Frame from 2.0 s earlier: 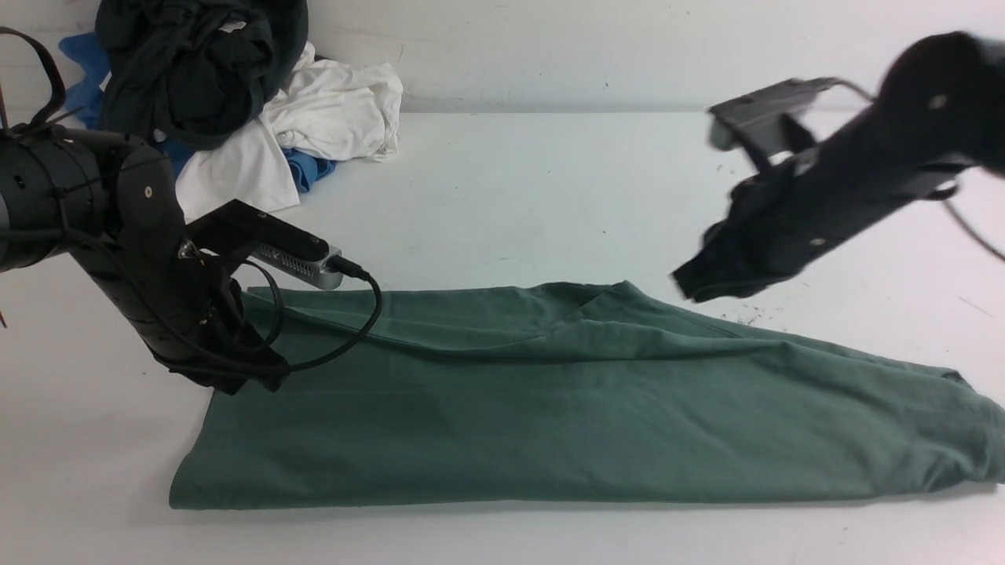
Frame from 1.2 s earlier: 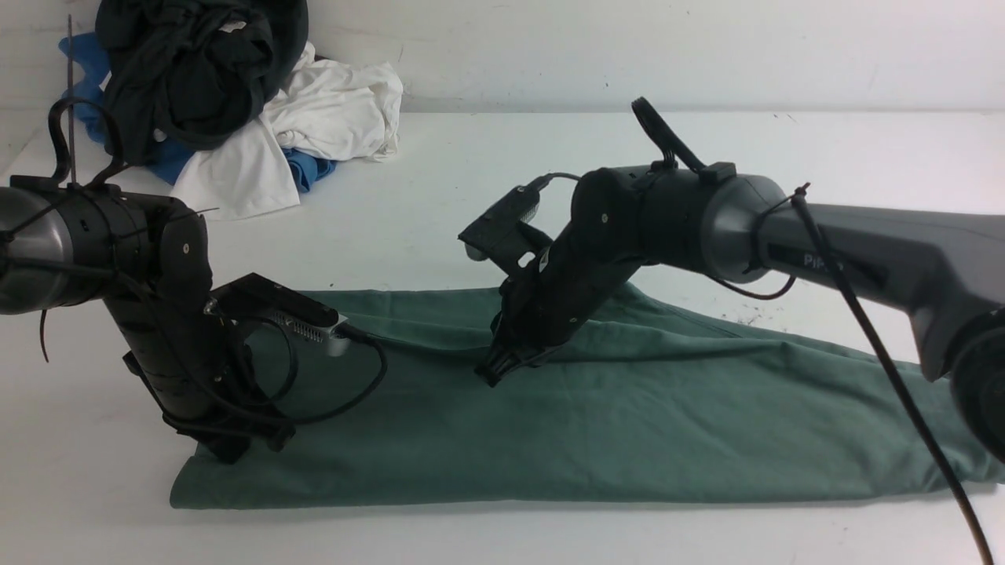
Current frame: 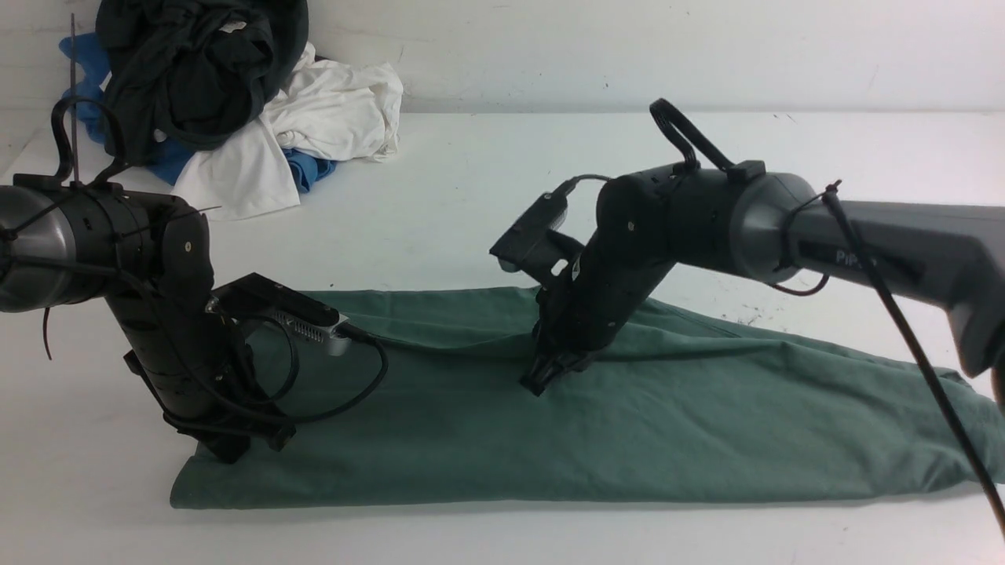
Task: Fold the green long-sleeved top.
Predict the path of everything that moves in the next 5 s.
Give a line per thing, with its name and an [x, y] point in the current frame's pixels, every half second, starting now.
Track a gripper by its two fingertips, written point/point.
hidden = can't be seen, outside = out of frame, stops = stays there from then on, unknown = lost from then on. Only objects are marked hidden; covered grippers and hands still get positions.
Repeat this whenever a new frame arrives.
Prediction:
green long-sleeved top: [568, 405] [568, 405] [568, 405] [568, 405] [567, 404] [607, 400] [673, 389] [681, 375] [638, 394] [631, 396] [625, 398]
robot's left gripper: [239, 459]/[239, 459] [239, 459]/[239, 459] [239, 459]/[239, 459] [239, 458]/[239, 458] [240, 457]/[240, 457] [241, 456]/[241, 456] [232, 367]/[232, 367] [211, 332]/[211, 332] [211, 340]/[211, 340] [212, 341]/[212, 341] [266, 333]/[266, 333]
robot's right gripper: [544, 364]/[545, 363] [593, 281]/[594, 281] [799, 157]/[800, 157] outside [926, 427]/outside [939, 421]/[947, 421] outside [789, 172]/[796, 168] [570, 296]/[576, 294] [489, 310]/[521, 299] [596, 242]/[616, 226]

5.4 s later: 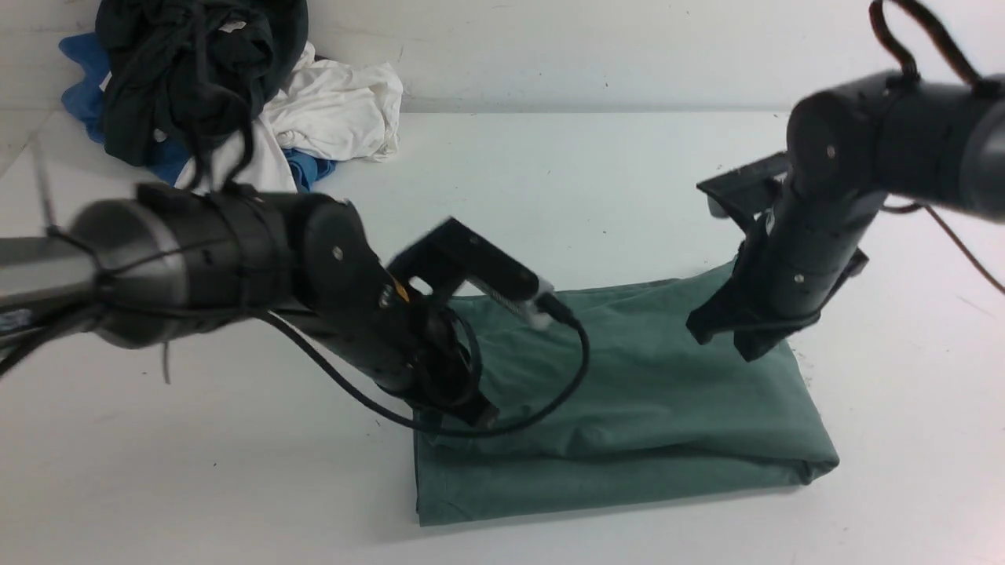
green long-sleeved top: [620, 400] [609, 385] stops
robot's left gripper: [465, 399]/[465, 399] [455, 406]/[455, 406] [393, 280]/[393, 280] [114, 439]/[114, 439] outside outside stops
robot's right gripper: [745, 348]/[745, 348] [723, 392]/[723, 392] [810, 164]/[810, 164] outside outside outside outside outside outside stops

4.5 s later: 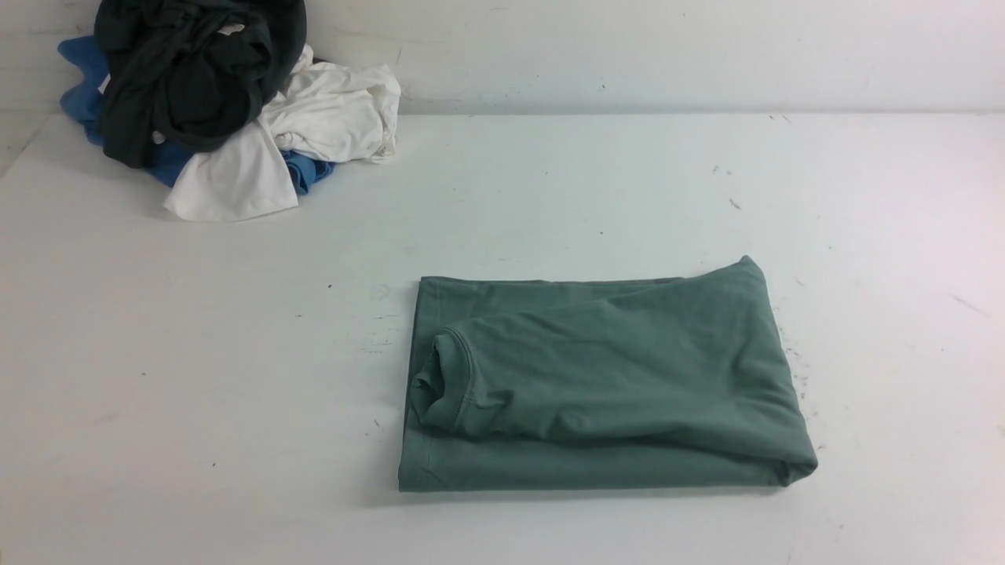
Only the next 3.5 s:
robot's left gripper: outside outside outside [33, 555]/[33, 555] outside stops

